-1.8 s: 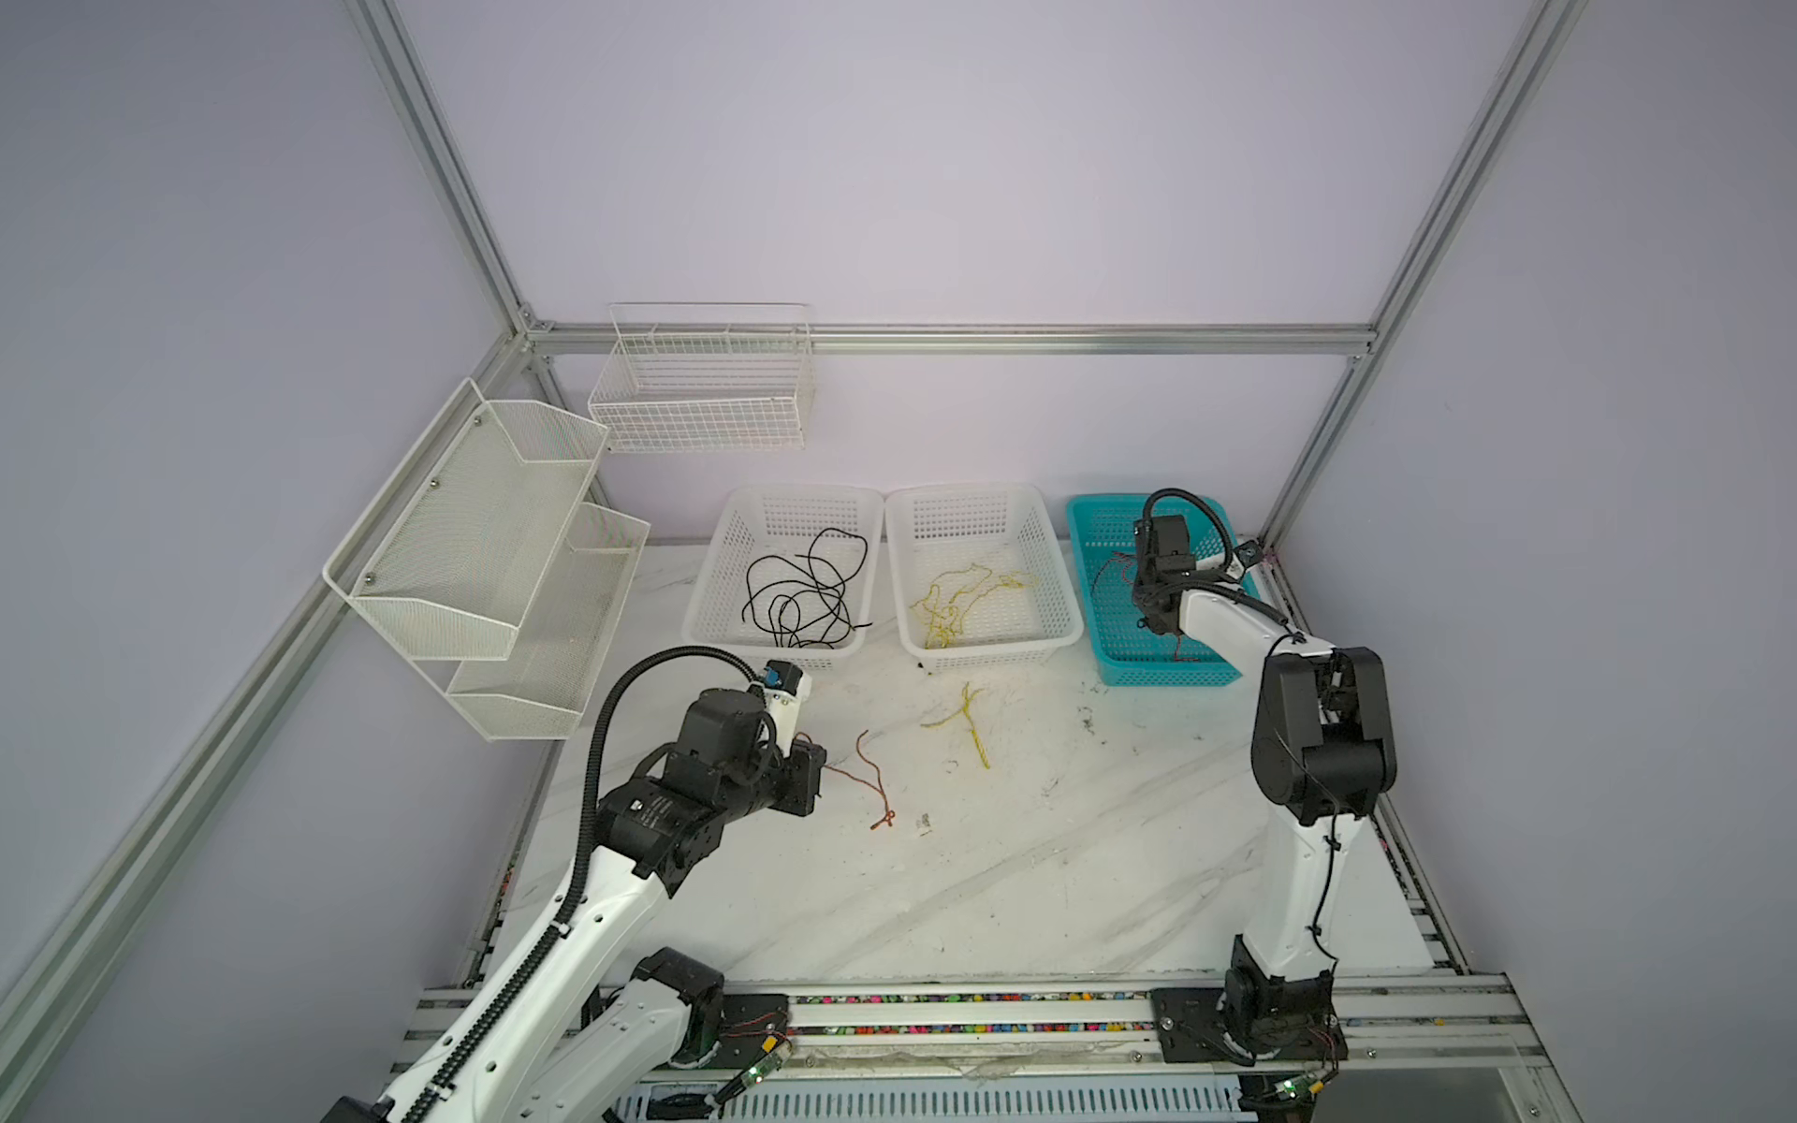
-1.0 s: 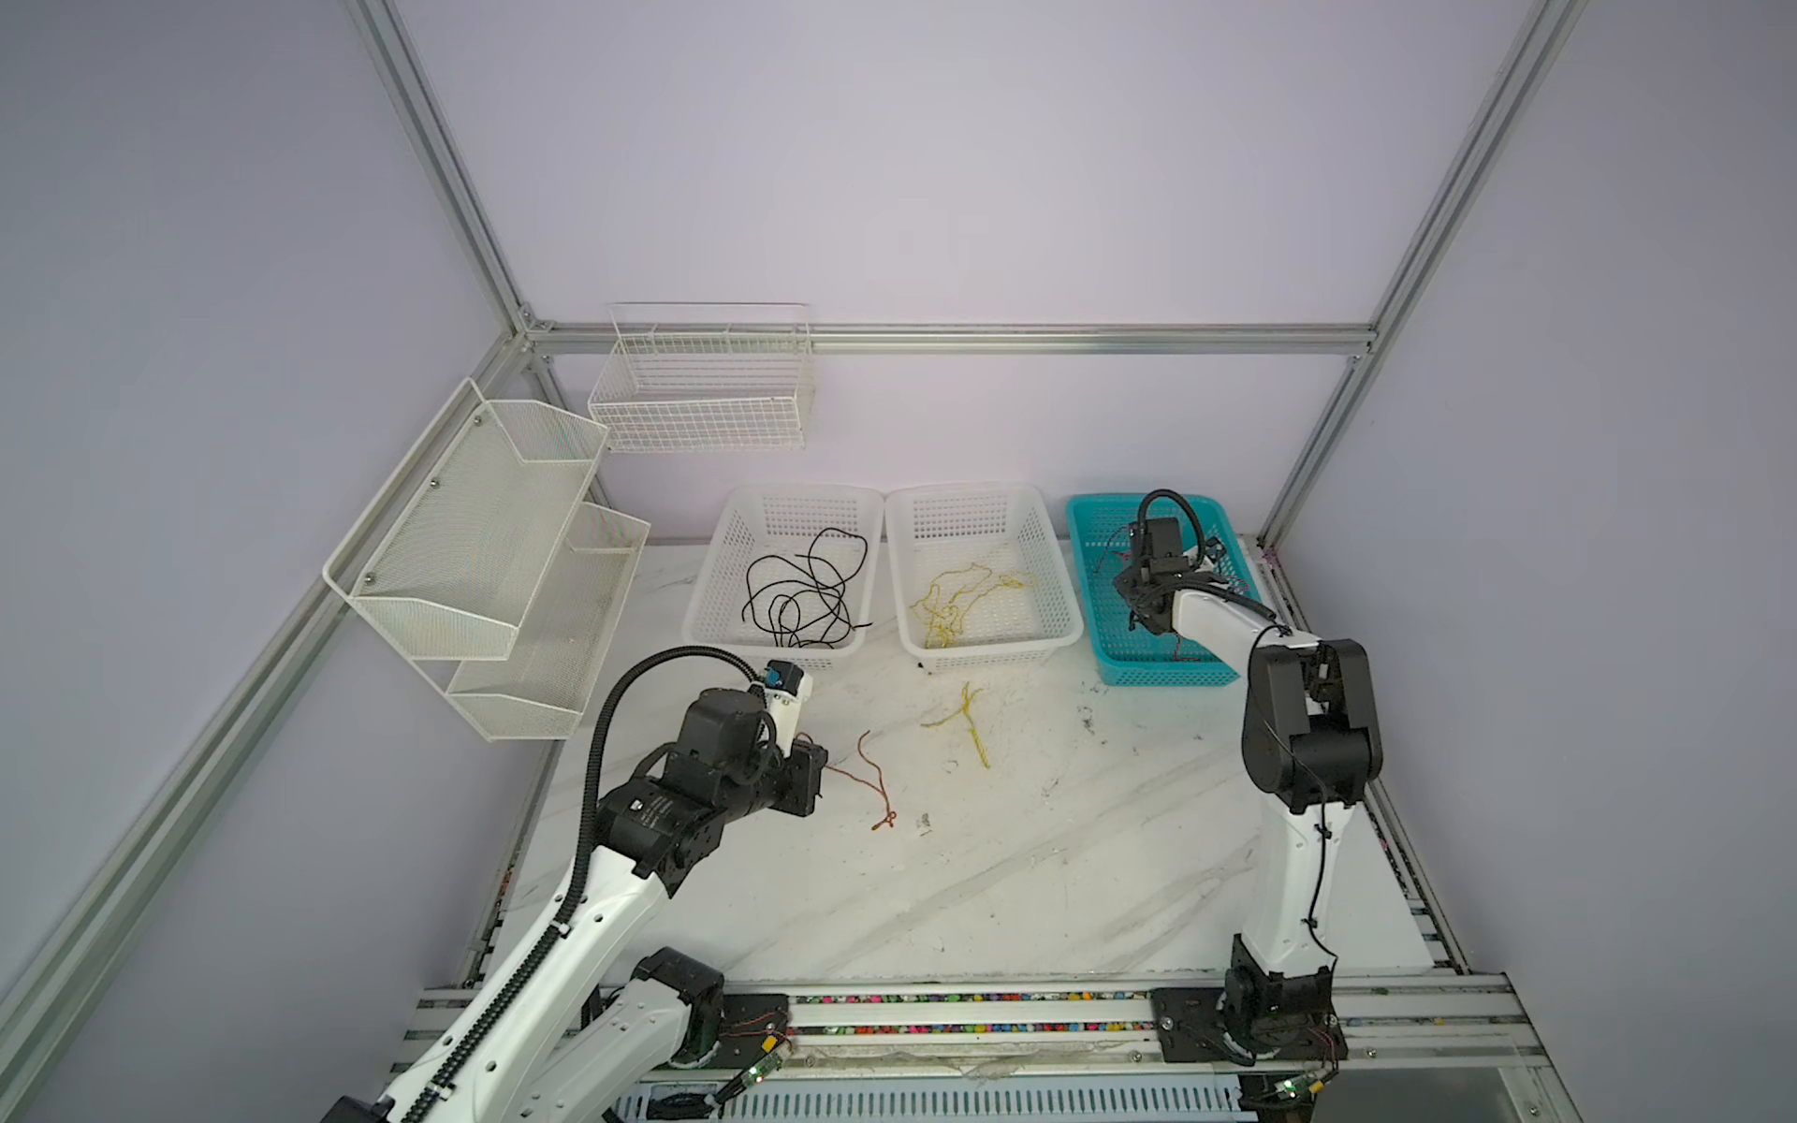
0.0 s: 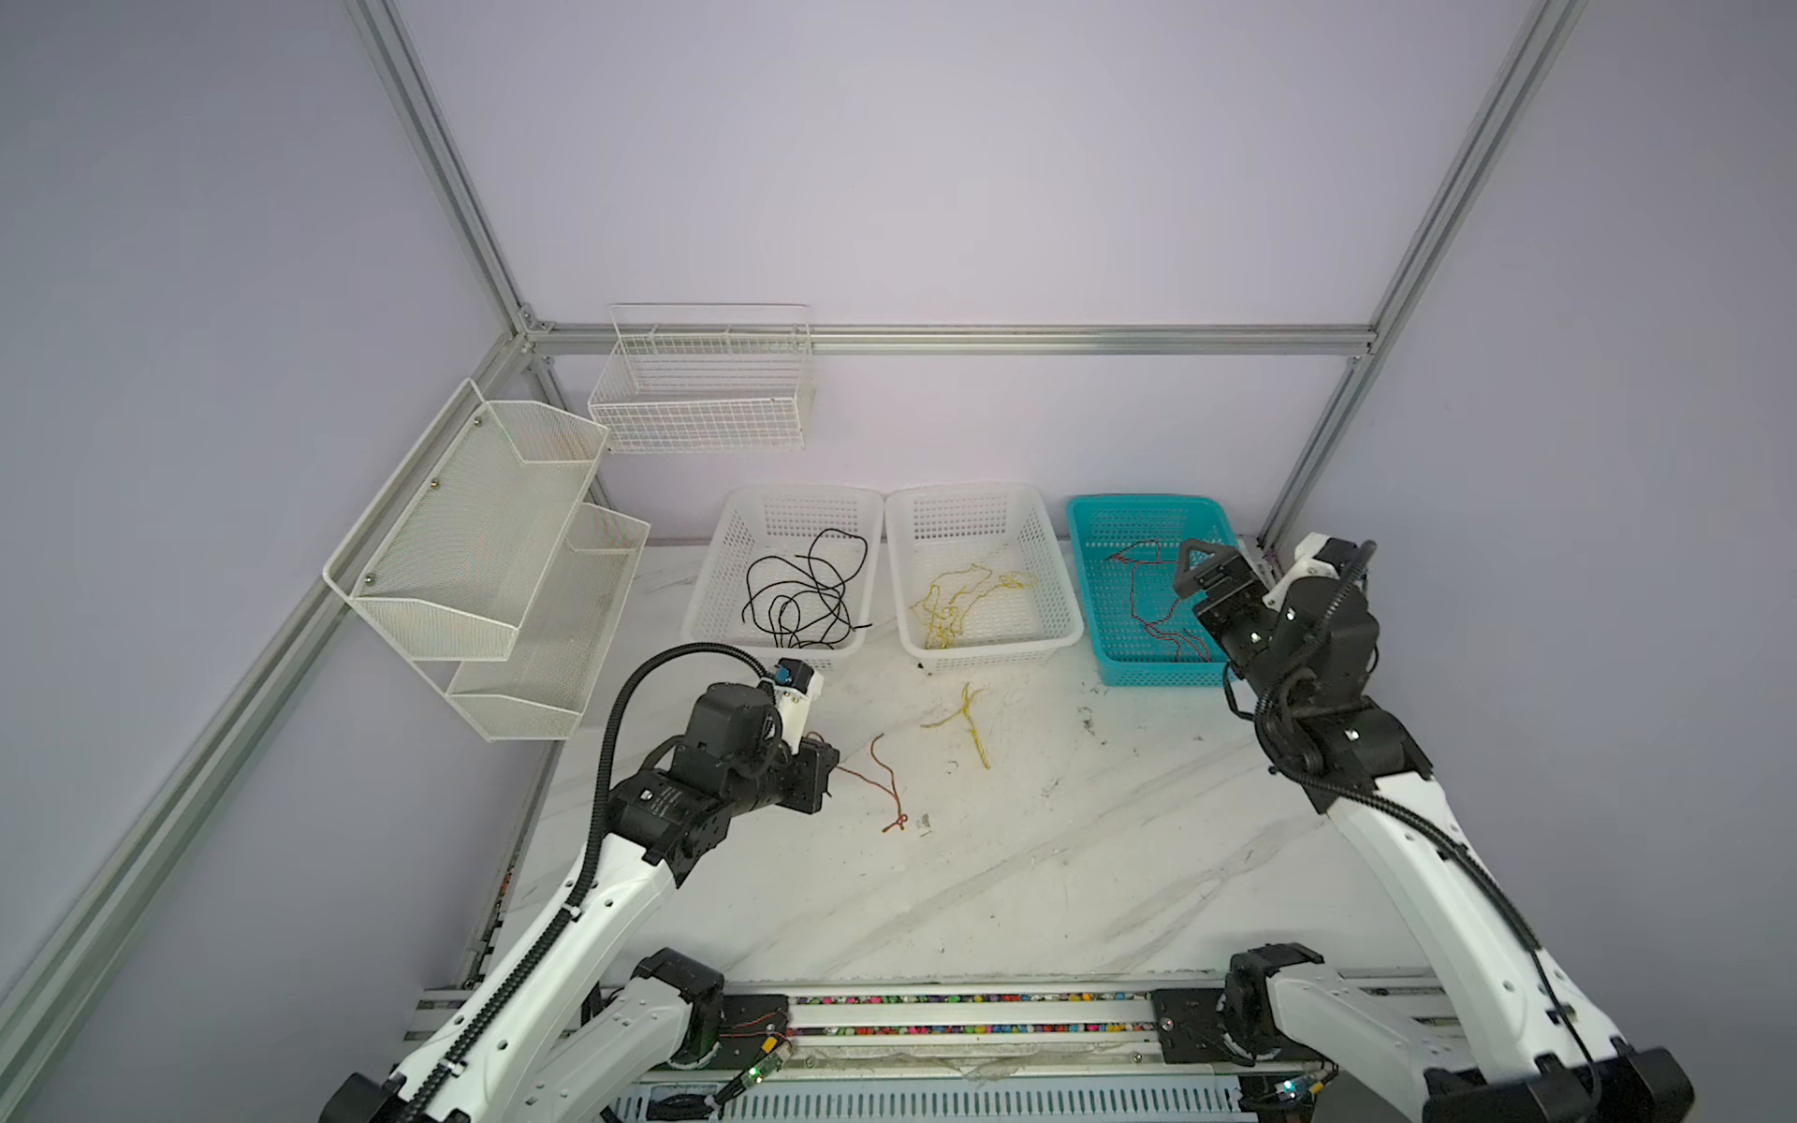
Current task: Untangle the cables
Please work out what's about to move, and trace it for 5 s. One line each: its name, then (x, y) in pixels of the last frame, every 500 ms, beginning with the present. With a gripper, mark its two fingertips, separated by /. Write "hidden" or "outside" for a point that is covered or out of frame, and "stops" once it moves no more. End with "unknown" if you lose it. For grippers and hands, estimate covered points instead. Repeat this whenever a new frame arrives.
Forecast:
short red cable: (882, 783) (980, 668) (1038, 651) (1096, 634) (1154, 618) stops
robot's left gripper: (834, 755)/(836, 755) (935, 635)/(936, 636) (1046, 553)/(1048, 554) (1099, 555)/(1101, 556) (1117, 578)/(1132, 581) (1117, 570)/(1154, 579) (1116, 505)/(1181, 528) (889, 549)/(966, 574) (761, 682)/(841, 701) (726, 708)/(809, 721) (705, 709)/(792, 717)
robot's right gripper: (1188, 543)/(1227, 593) (1283, 610)/(1332, 652) (1335, 696)/(1380, 732) (1389, 744)/(1428, 769) (1402, 759)/(1443, 778) (1399, 759)/(1439, 777) (1369, 748)/(1414, 771) (1224, 702)/(1275, 726) (1136, 694)/(1182, 714) (1025, 712)/(1079, 718) (976, 708)/(1029, 709)

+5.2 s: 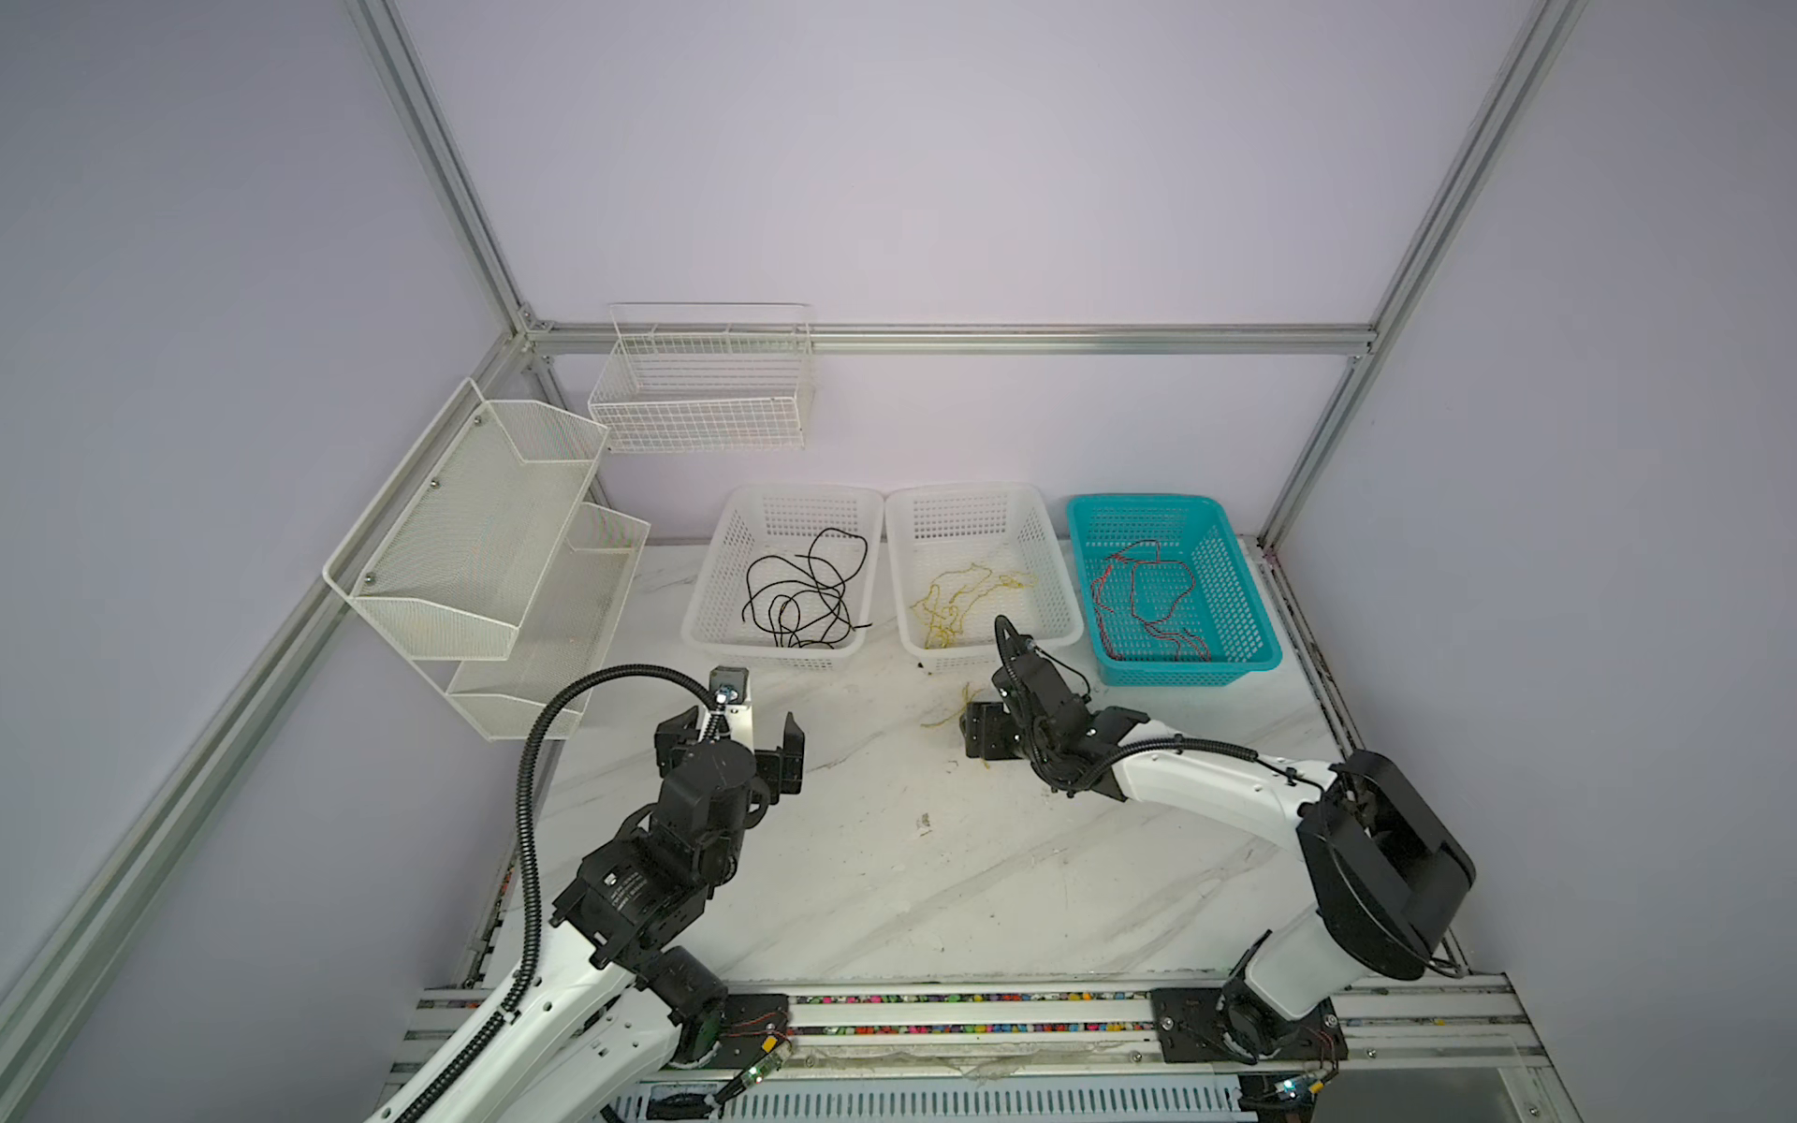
short yellow cable: (963, 722) (965, 721) (973, 702) (974, 624) (965, 586) (973, 596) stops
robot's right gripper: (963, 721)/(1013, 719) (975, 742)/(996, 740) (984, 726)/(987, 725) (970, 618)/(974, 618) (979, 581)/(982, 581) (975, 573)/(1011, 574) (1091, 536)/(1132, 552) (1097, 567)/(1126, 580) (1118, 575)/(1122, 577) (1158, 572)/(1162, 575) (1147, 550)/(1175, 571)

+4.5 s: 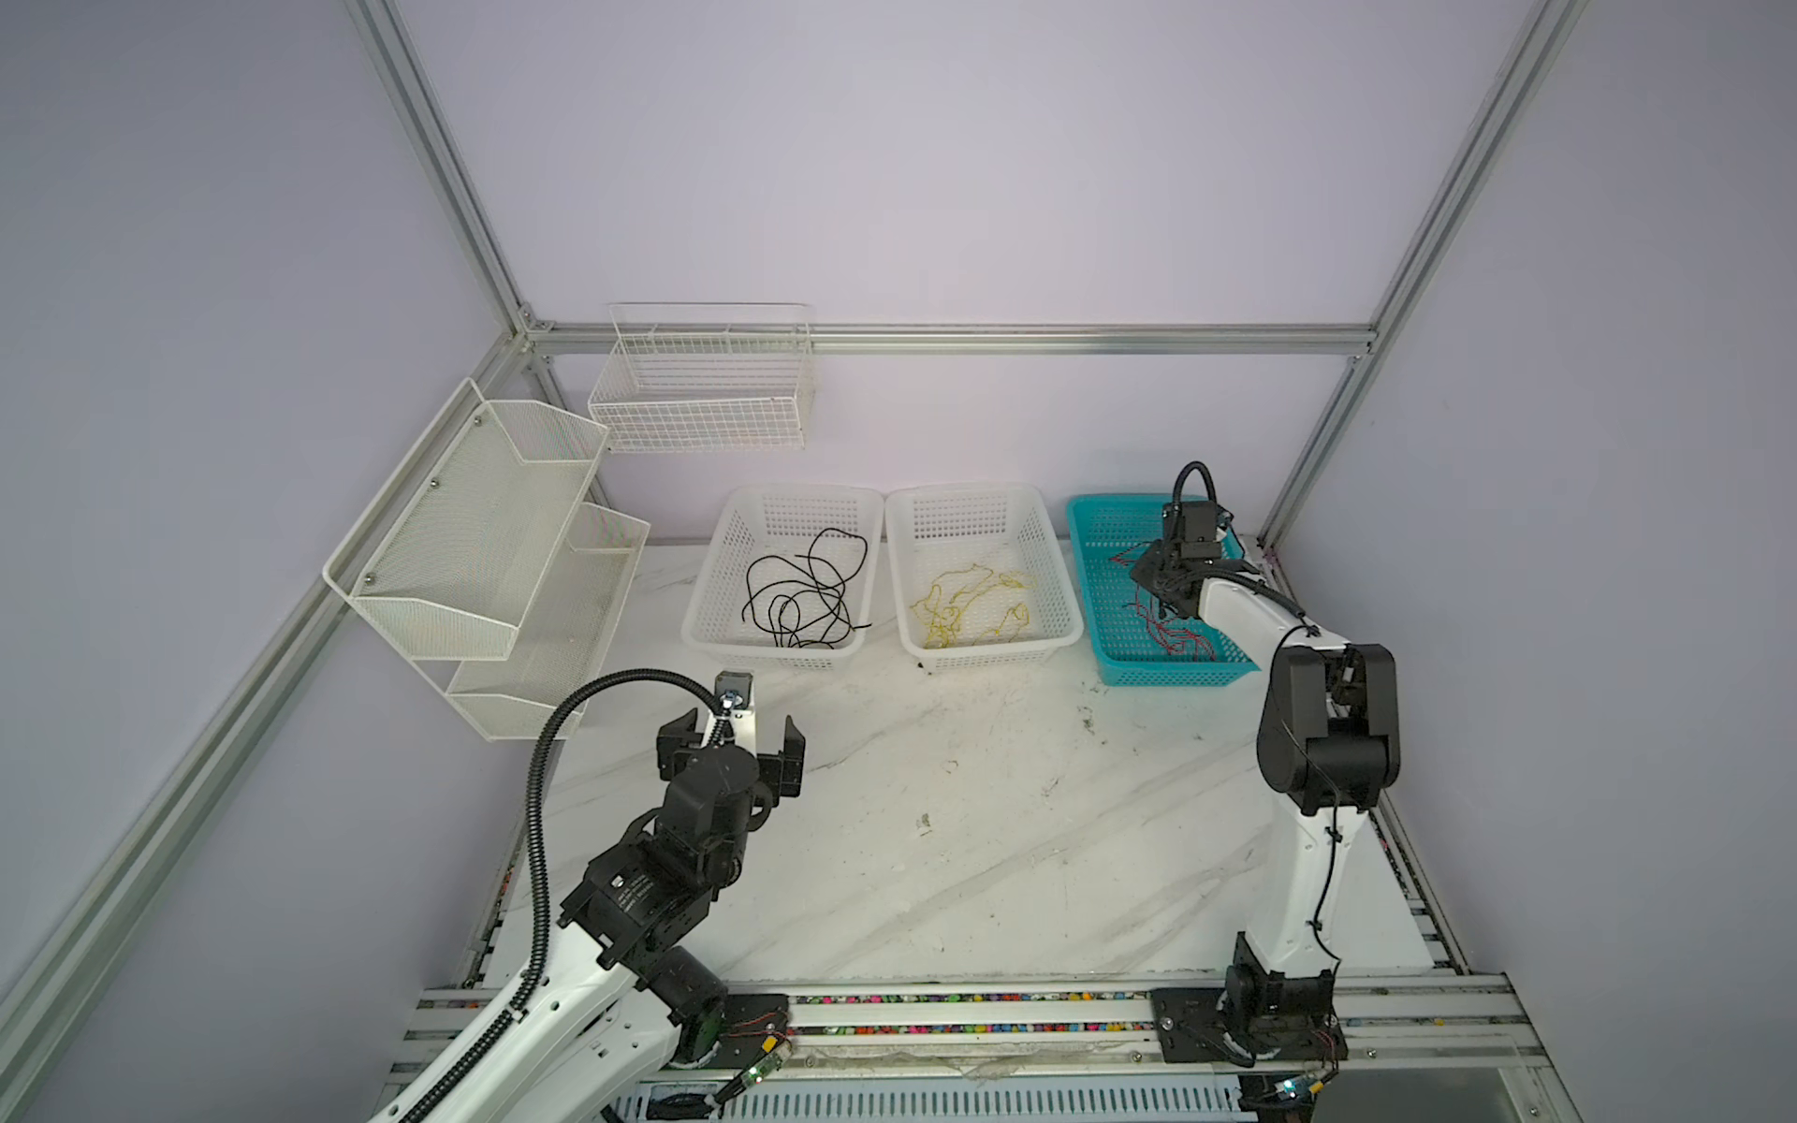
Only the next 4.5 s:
robot's left gripper: (700, 711)/(787, 719) (701, 709)/(787, 719) (701, 708)/(788, 718) (714, 713)/(798, 724) (703, 701)/(783, 701) (695, 691)/(771, 685) (673, 696)/(746, 684) stops
robot's right gripper: (1158, 572)/(1162, 575) (1147, 550)/(1175, 571) (1158, 502)/(1209, 545) (1169, 574)/(1232, 599) (1161, 621)/(1236, 643) (1169, 642)/(1240, 665) stops

